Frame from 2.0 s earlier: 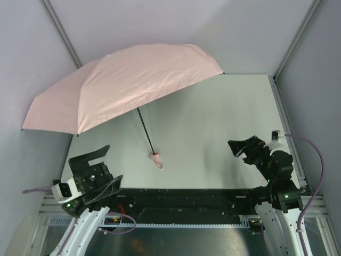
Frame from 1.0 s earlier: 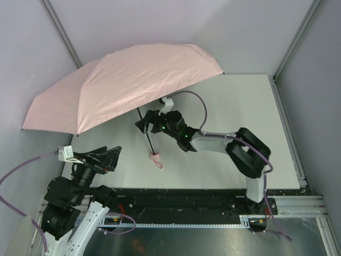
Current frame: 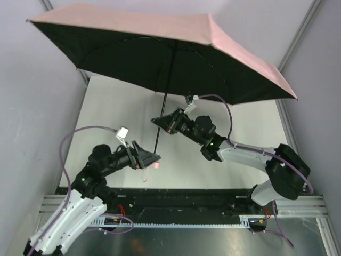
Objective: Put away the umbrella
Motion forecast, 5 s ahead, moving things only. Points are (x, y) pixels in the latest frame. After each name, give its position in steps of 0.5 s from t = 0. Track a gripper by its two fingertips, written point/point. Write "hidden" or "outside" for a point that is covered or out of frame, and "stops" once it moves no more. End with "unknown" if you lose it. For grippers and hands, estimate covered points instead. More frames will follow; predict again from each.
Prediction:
pink umbrella: (166, 65) (174, 74) (198, 75) (196, 75) (191, 78) (187, 77) (200, 85) (195, 86) (193, 84) (191, 83) (188, 82)
robot's left gripper: (151, 155)/(160, 156) (178, 167)/(179, 168) (184, 171)/(184, 171) (184, 175)/(184, 175) (181, 164)/(184, 169) (186, 163)/(187, 163) (185, 170)/(185, 170) (184, 170)/(185, 170) (185, 169)/(185, 169) (186, 168)/(186, 168) (186, 166)/(186, 166)
robot's right gripper: (152, 120)/(152, 120) (160, 133)/(160, 133) (173, 124)/(182, 124) (171, 117)/(178, 116) (174, 116)/(174, 116) (173, 115)/(176, 115) (182, 85)/(185, 91) (197, 70)/(197, 77) (198, 70)/(197, 75) (194, 67)/(192, 70) (189, 70)/(189, 70)

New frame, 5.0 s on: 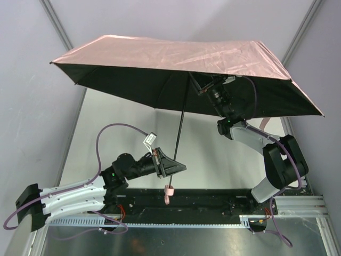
pink umbrella: (188, 82) (189, 70) (180, 86) (173, 97) (172, 96) (177, 88) (165, 90) (162, 91) (163, 91) (169, 96) (178, 99)
robot's left gripper: (186, 166)/(186, 166) (179, 158)/(180, 158) (173, 152)/(173, 152) (167, 145)/(167, 145) (166, 144)/(167, 144) (160, 143)/(170, 147) (181, 155)/(181, 155) (180, 156)/(180, 156) (180, 157)/(180, 157) (179, 157)/(179, 157) (179, 163)/(179, 163)
robot's right gripper: (189, 70)/(189, 71) (181, 92)/(181, 93) (172, 107)/(172, 107) (159, 132)/(167, 133) (155, 125)/(162, 125) (163, 120)/(163, 120) (160, 122)/(160, 122) (164, 110)/(172, 110) (167, 90)/(172, 91) (172, 96)/(172, 96) (181, 103)/(181, 103)

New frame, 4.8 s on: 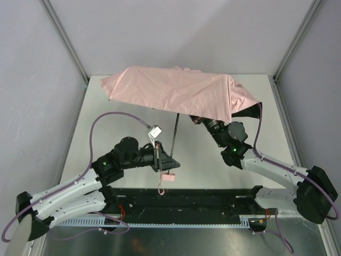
pink umbrella: (180, 100) (175, 96) (166, 100) (162, 98) (171, 101) (178, 104) (178, 110) (176, 113) (179, 116) (184, 126) (189, 130)
robot's left gripper: (179, 162)/(179, 162) (179, 156)/(179, 156) (175, 159)/(175, 159) (176, 157)/(176, 157) (176, 164)/(176, 164) (178, 166)/(178, 166) (181, 140)/(181, 140) (180, 144)/(180, 144) (172, 147)/(176, 151) (141, 142)/(141, 161) (127, 136)/(133, 146)
robot's right gripper: (181, 101)/(181, 101) (168, 115)/(170, 115) (166, 114)/(171, 115) (168, 103)/(169, 104) (170, 111)/(171, 111) (175, 114)/(175, 114) (172, 129)/(172, 130) (171, 130)/(171, 130) (175, 126)/(175, 126) (186, 141)/(187, 139) (192, 140)/(192, 139)

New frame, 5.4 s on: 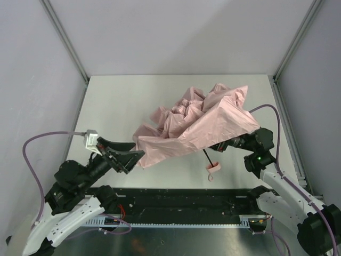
pink umbrella: (194, 127) (193, 124) (195, 126) (196, 129) (198, 130) (195, 135) (193, 139) (192, 142) (191, 145) (186, 147) (179, 150)
robot's left gripper: (135, 143)/(144, 150) (169, 133)/(169, 133) (177, 125)/(182, 131) (173, 127)/(181, 137) (186, 128)/(191, 136) (176, 134)/(182, 148) (179, 139)/(182, 156) (184, 152)/(184, 154) (186, 149)/(178, 169) (192, 149)/(187, 163) (172, 138)/(172, 159)
robot's right gripper: (196, 138)/(196, 137) (195, 135)/(195, 134) (193, 139)/(193, 137) (193, 145)/(193, 144) (190, 148)/(190, 146) (191, 154)/(191, 152) (188, 161)/(187, 159) (186, 166)/(186, 165) stops

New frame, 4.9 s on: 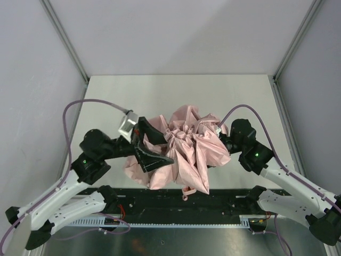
pink umbrella: (180, 149) (180, 149) (177, 153) (175, 149) (175, 129) (174, 114) (168, 110) (163, 112) (158, 125) (158, 136) (163, 140)
robot's left gripper: (174, 140)/(174, 159) (173, 133)/(175, 152) (169, 128)/(173, 152) (185, 133)/(182, 159) (189, 120)/(186, 131) (180, 107)/(180, 108) (164, 100)/(165, 100) (162, 104)/(163, 104) (167, 117)/(167, 118) (168, 135)/(167, 136) (168, 142)/(168, 143)
robot's right gripper: (185, 166)/(184, 164) (185, 167)/(184, 165) (184, 169)/(184, 167) (183, 167)/(182, 166) (184, 147)/(184, 145) (186, 123)/(186, 114) (201, 116)/(208, 112) (224, 118)/(238, 118) (190, 123)/(193, 117) (169, 143)/(173, 133) (218, 167)/(223, 143)

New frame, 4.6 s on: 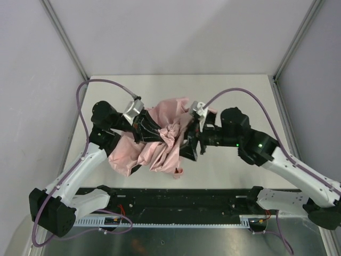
pink umbrella: (159, 138) (163, 140) (165, 141) (165, 141) (162, 142) (161, 142) (164, 143) (167, 144) (165, 143) (158, 143) (157, 142)
robot's left gripper: (169, 138)/(169, 139) (168, 143)/(168, 144) (168, 144)/(167, 145) (168, 144)/(167, 145) (167, 146)/(167, 147) (171, 139)/(170, 140) (174, 134)/(174, 135) (176, 134)/(176, 135) (170, 134)/(170, 135) (169, 135)/(169, 136) (174, 133)/(174, 134)
robot's right gripper: (174, 151)/(180, 137) (226, 155)/(235, 133) (220, 108)/(233, 100) (220, 126)/(219, 113) (201, 145)/(197, 129) (188, 145)/(191, 126) (180, 147)/(185, 128) (202, 128)/(214, 116) (213, 132)/(220, 117) (192, 160)/(186, 140) (170, 147)/(177, 128)

